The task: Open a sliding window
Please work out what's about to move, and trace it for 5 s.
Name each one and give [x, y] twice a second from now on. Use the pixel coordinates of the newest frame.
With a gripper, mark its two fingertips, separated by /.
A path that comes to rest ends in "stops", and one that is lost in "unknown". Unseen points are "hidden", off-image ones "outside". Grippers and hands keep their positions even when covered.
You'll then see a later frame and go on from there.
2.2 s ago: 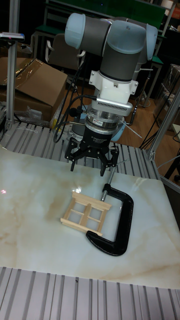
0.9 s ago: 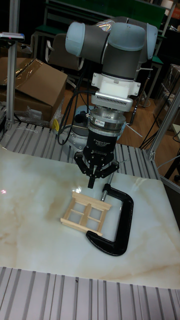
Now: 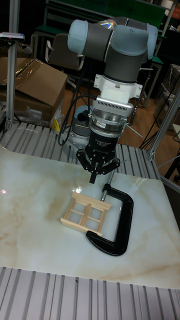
black two-finger gripper: [91, 182]/[93, 183] [93, 186]/[96, 187] [96, 191]/[98, 191] [95, 193]/[98, 193] [92, 193]/[94, 193] [90, 190]/[92, 190] [88, 187]/[91, 188] [88, 186]/[90, 187] [92, 191]/[94, 192] [94, 198]/[96, 198] [96, 206]/[98, 207]

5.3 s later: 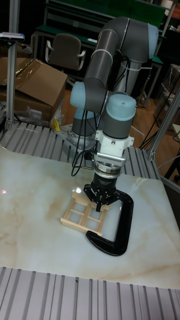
black two-finger gripper: [97, 211]/[99, 212] [97, 214]/[99, 214] [96, 215]/[98, 215] [95, 216]/[97, 216] [95, 216]/[97, 217] [94, 217]/[97, 218] [94, 219]/[97, 219] [94, 219]/[97, 220] [94, 220]/[97, 220] [95, 221]/[97, 221] [95, 222]/[97, 222]

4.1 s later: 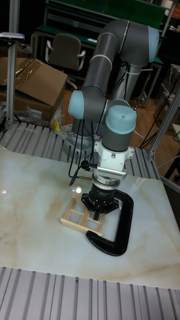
black two-finger gripper: [94, 220]/[97, 220] [95, 221]/[97, 221] [95, 222]/[97, 222] [96, 220]/[98, 220] [95, 216]/[97, 217] [88, 216]/[90, 216] [82, 215]/[84, 216] [79, 215]/[81, 216] [76, 215]/[78, 216] stops

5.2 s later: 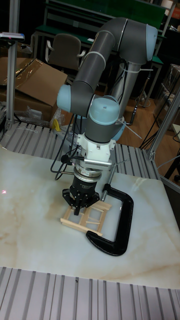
black two-finger gripper: [75, 215]/[77, 215] [75, 214]/[78, 215] [76, 213]/[78, 214] [77, 212]/[79, 213] [78, 211]/[80, 212] [80, 210]/[82, 211] [80, 208]/[83, 209] [81, 208]/[83, 209] [81, 209]/[83, 209] [80, 210]/[82, 211] [79, 211]/[82, 212]

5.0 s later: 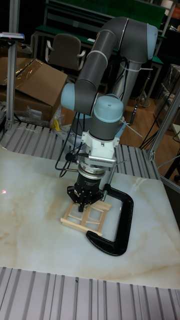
black two-finger gripper: [79, 211]/[82, 212] [79, 212]/[82, 212] [79, 211]/[82, 212] [79, 210]/[82, 211] [80, 209]/[82, 210] [81, 208]/[83, 208] [81, 206]/[83, 206] [81, 205]/[83, 205] [79, 204]/[82, 204] [74, 201]/[76, 201] [69, 198]/[71, 198]

